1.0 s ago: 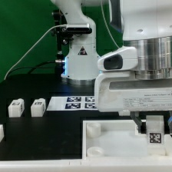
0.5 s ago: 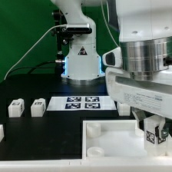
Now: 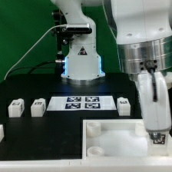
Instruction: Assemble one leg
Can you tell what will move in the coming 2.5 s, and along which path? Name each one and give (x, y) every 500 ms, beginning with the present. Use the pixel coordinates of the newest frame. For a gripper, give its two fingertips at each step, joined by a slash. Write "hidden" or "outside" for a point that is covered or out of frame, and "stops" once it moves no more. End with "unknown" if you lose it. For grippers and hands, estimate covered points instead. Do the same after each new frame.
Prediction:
white table leg with markers: (158, 136) (159, 136) (159, 136) (158, 136) (154, 136) (146, 135)
white square tabletop: (125, 141) (125, 141) (125, 141) (125, 141) (123, 140) (117, 139)
gripper: (153, 129)/(156, 136) (152, 128)/(161, 140) (147, 123)/outside (142, 128)/outside (148, 128)/(168, 129) (138, 127)/(155, 131)

